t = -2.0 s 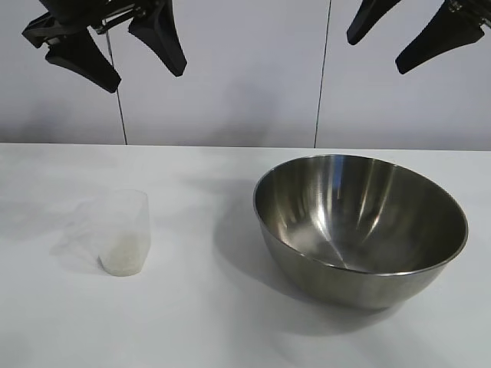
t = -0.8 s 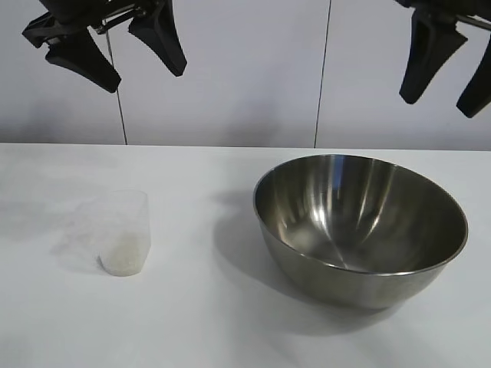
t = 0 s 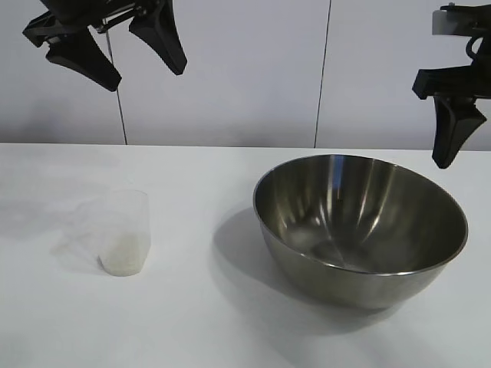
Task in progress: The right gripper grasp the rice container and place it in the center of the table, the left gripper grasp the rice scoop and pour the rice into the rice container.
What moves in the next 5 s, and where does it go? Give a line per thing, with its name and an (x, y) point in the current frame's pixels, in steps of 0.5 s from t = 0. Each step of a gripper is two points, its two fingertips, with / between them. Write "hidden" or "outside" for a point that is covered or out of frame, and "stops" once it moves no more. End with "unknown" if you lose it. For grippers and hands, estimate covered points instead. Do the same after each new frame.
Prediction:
stainless steel bowl: (361, 230) (361, 230) (356, 231) (317, 226) (311, 192) (271, 190) (259, 233) (251, 235) stops
robot's right gripper: (452, 166)/(489, 167) (426, 211)/(461, 212) (398, 238)/(420, 241) (387, 240)/(387, 240) (380, 208)/(381, 208) (342, 204)/(343, 205) (334, 247)/(334, 247) (315, 234)/(335, 239) (349, 182)/(381, 186) (384, 86)/(417, 98) (381, 80)/(414, 94)

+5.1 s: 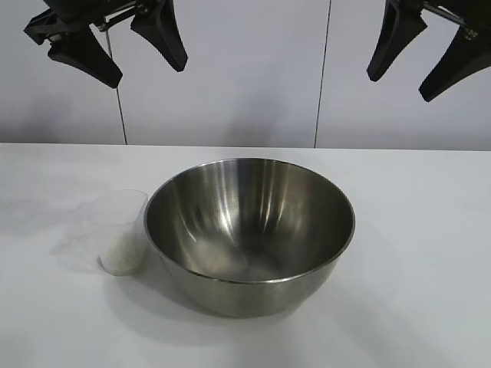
robot's left gripper: (129, 84)/(170, 73) (62, 54)/(105, 44) outside/(28, 62) outside outside/(26, 213) (5, 278)/(44, 292) (16, 251)/(56, 262) (13, 247)/(54, 257) (33, 265)/(71, 277) (53, 246)/(90, 257) (53, 238)/(91, 248)
robot's right gripper: (381, 80)/(414, 94) (379, 78)/(412, 91) (379, 77)/(412, 90) (379, 77)/(412, 90) (378, 75)/(410, 88) (377, 73)/(409, 85) (376, 72)/(409, 85) (375, 69)/(407, 81) stops

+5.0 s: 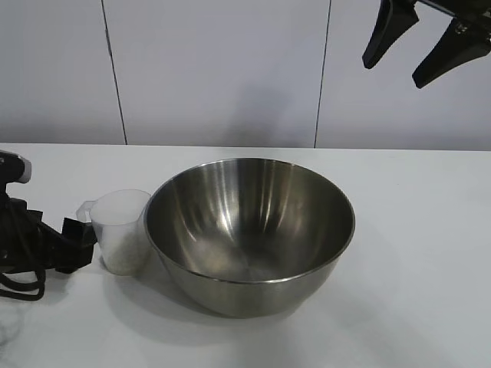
clear plastic scoop cup: (120, 230) (120, 230) (110, 228) (108, 169) (131, 138) (204, 130) (217, 134) (213, 150) (209, 139) (206, 125) (206, 110)
white rice: (125, 255) (125, 254) (114, 253) (115, 193) (133, 168) (200, 160) (204, 152) (207, 158) (217, 184) (226, 228) (242, 256)
robot's left gripper: (53, 238)/(91, 248) (54, 232)/(89, 240) (82, 229)/(83, 230) (75, 166)/(76, 166) (94, 125)/(95, 125) (174, 104)/(175, 104) (215, 98)/(216, 99) (233, 111)/(233, 112) (232, 86)/(232, 87) (235, 61)/(234, 62) (236, 61)/(236, 61)
robot's right gripper: (375, 68)/(407, 81) (375, 68)/(407, 80) (375, 67)/(406, 80) (375, 67)/(406, 79) (374, 65)/(405, 78) (374, 63)/(405, 75) (373, 63)/(404, 75) (373, 63)/(404, 75) (372, 62)/(403, 75) stops

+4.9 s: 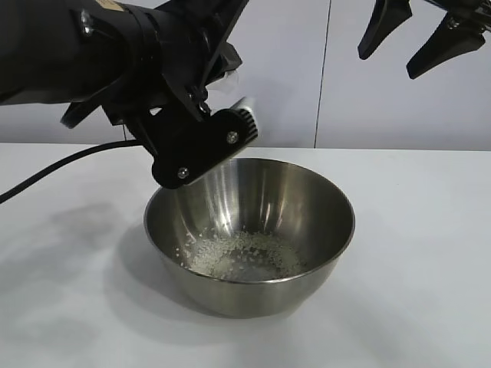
clear plastic scoop cup: (203, 117) (215, 90) (218, 85) (147, 31) (98, 28) (99, 122) (97, 202) (92, 218) (97, 226) stops
robot's left gripper: (236, 61)/(236, 61) (229, 54)/(229, 55) (207, 46)/(207, 46) (121, 33)/(122, 33) (70, 23)/(70, 23) (94, 147)/(94, 147) (87, 194)/(87, 194) (84, 209)/(85, 211) (72, 204)/(80, 217) (54, 169)/(70, 172) (93, 65)/(103, 47)

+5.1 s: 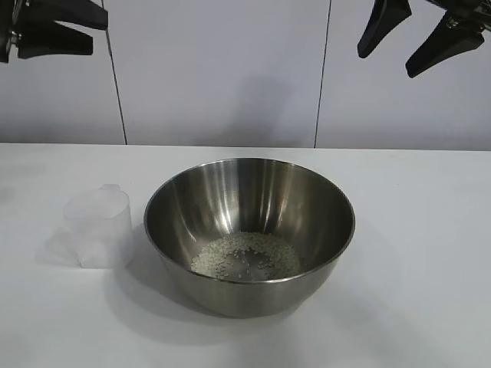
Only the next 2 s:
robot's left gripper: (92, 54)/(103, 36) (119, 10)/(140, 5) (190, 98)/(224, 93) (192, 97)/(228, 88) (177, 102)/(213, 93)
robot's right gripper: (369, 58)/(400, 70) (369, 58)/(399, 71) (370, 63)/(400, 75) (371, 68)/(402, 81) (371, 68)/(402, 80)

